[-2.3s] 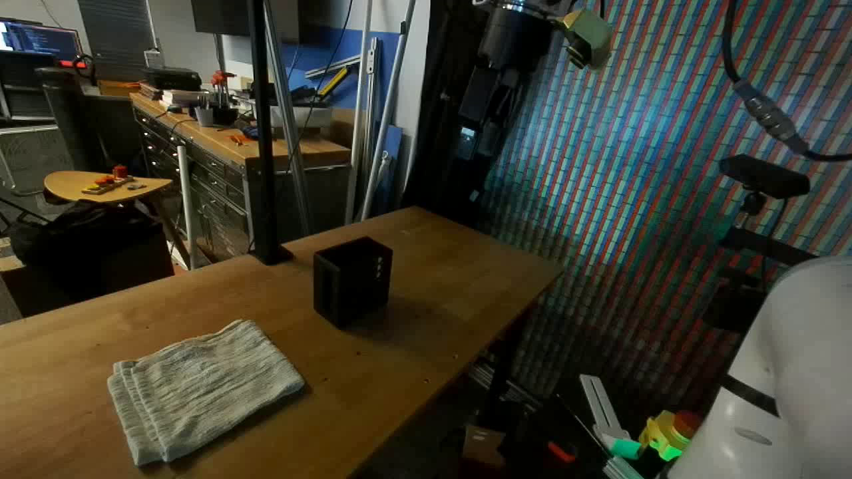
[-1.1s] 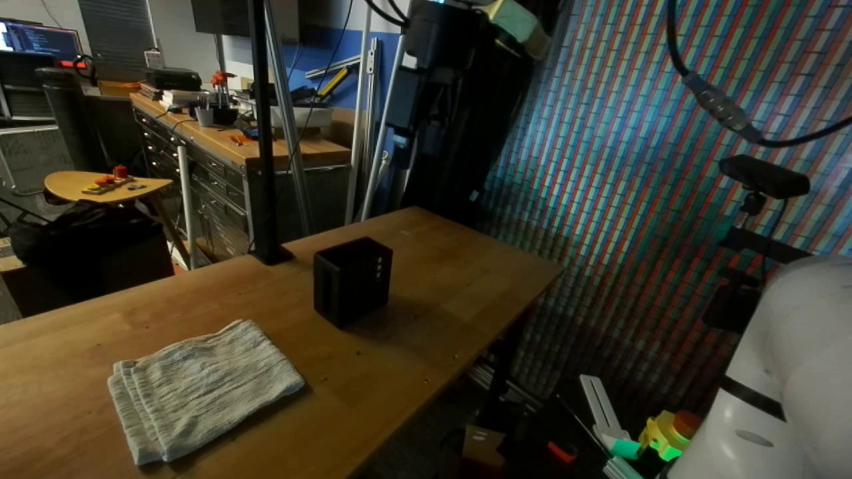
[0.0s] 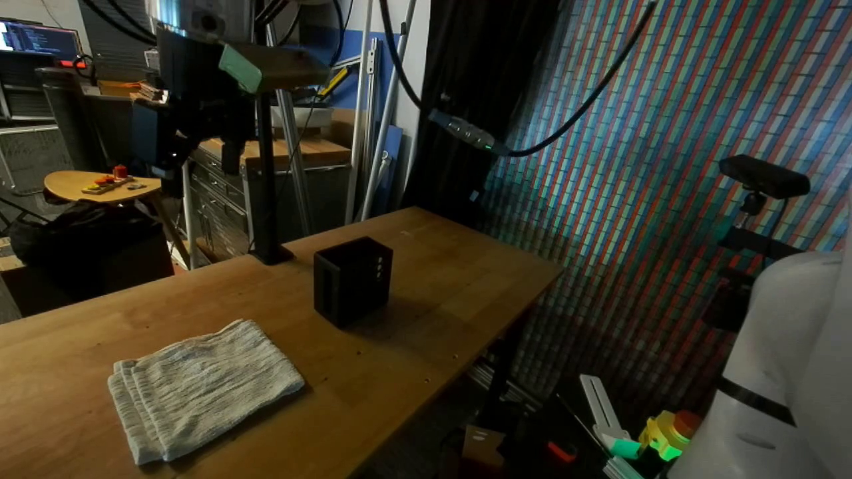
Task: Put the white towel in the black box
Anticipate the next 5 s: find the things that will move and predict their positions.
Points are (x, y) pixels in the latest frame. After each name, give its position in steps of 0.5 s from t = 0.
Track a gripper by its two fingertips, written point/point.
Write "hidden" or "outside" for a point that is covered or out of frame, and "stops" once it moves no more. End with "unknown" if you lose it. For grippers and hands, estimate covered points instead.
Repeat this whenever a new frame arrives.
white towel: (202, 389) (202, 389) (202, 389) (199, 390) (193, 392) (187, 394) (205, 346) (226, 296) (251, 249) (310, 230) (369, 211)
gripper: (230, 173)/(178, 194) (215, 231)/(177, 262) (191, 316)/(161, 358) (204, 345)/(182, 389) (213, 366)/(193, 408) (196, 389)/(183, 417) (176, 368)/(172, 374) (185, 310)/(181, 316) (256, 214)/(253, 217) (332, 175)/(328, 177) (377, 187)/(374, 189)

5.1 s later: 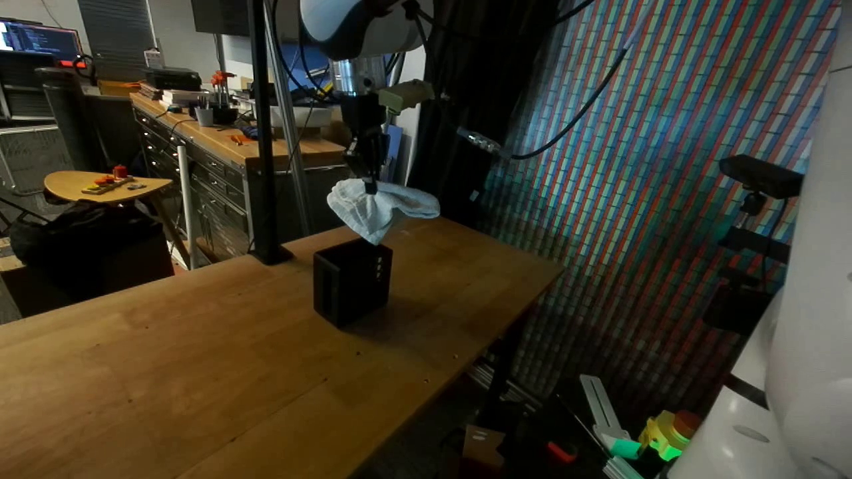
white towel: (377, 209) (369, 226) (367, 243) (366, 246) (364, 248) (360, 253) (352, 262) (355, 262) stops
gripper: (377, 190)/(374, 193) (367, 210)/(364, 212) (367, 230)/(365, 232) (357, 227)/(354, 229) (359, 243)/(356, 245) (361, 255)/(358, 258) (353, 278)/(350, 281) (356, 275)/(353, 277) (370, 231)/(358, 241) (367, 218)/(364, 221) (361, 227)/(359, 229)

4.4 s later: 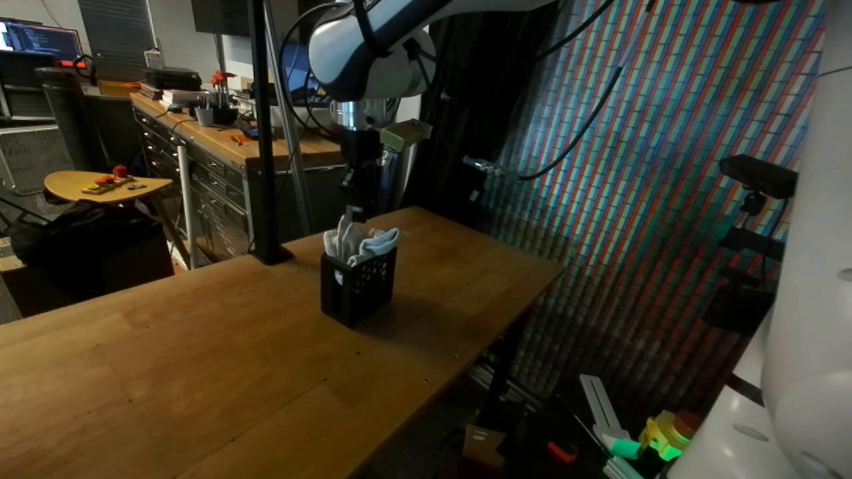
gripper: (368, 218)/(363, 222) (363, 223)/(361, 225) (353, 251)/(350, 253) (350, 278)/(348, 280) (340, 287)/(337, 289) (366, 259)/(364, 261) (388, 213)/(385, 215) (394, 205)/(391, 207) (379, 224)/(376, 225) (385, 217)/(381, 218) (398, 216)/(394, 217)

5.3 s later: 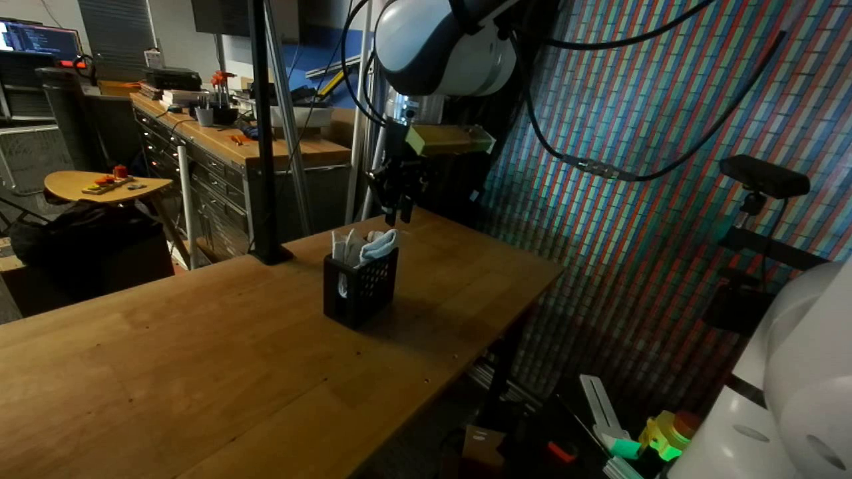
gripper: (405, 221)/(392, 224) (415, 221)/(389, 226) (411, 229)/(387, 234) (402, 233)/(379, 237) (388, 236)/(384, 236) (375, 234)/(370, 236) (359, 250)/(355, 251) (356, 268)/(353, 269) (359, 266)/(356, 268) (367, 255)/(365, 257) (363, 268)/(361, 270)

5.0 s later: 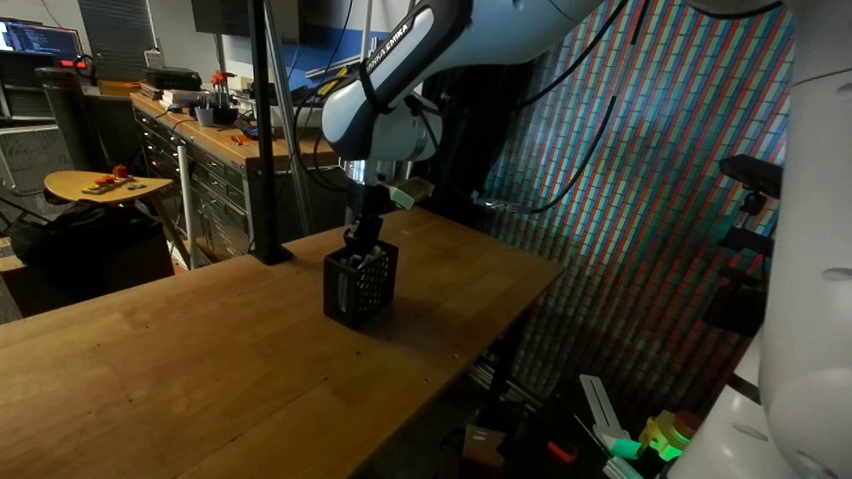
gripper: (363, 268)/(361, 270) (362, 274)/(361, 276) (360, 281)/(358, 283) (356, 295)/(354, 297) (363, 275)/(358, 279) (369, 222)/(356, 231) (362, 230)/(357, 233) (362, 240)/(360, 242) (360, 261)/(358, 263) (348, 277)/(347, 278) (346, 297)/(345, 298)

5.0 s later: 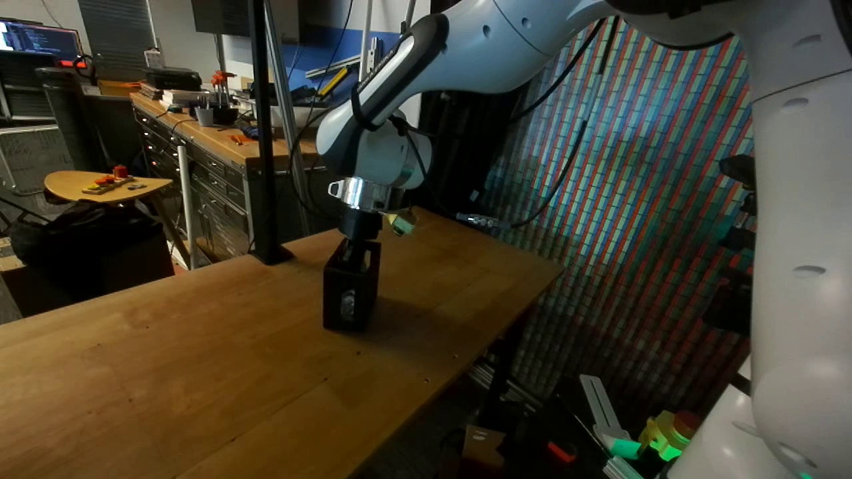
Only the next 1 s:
gripper: (346, 297)/(345, 298) (346, 296)/(345, 297) (345, 244)/(344, 246)

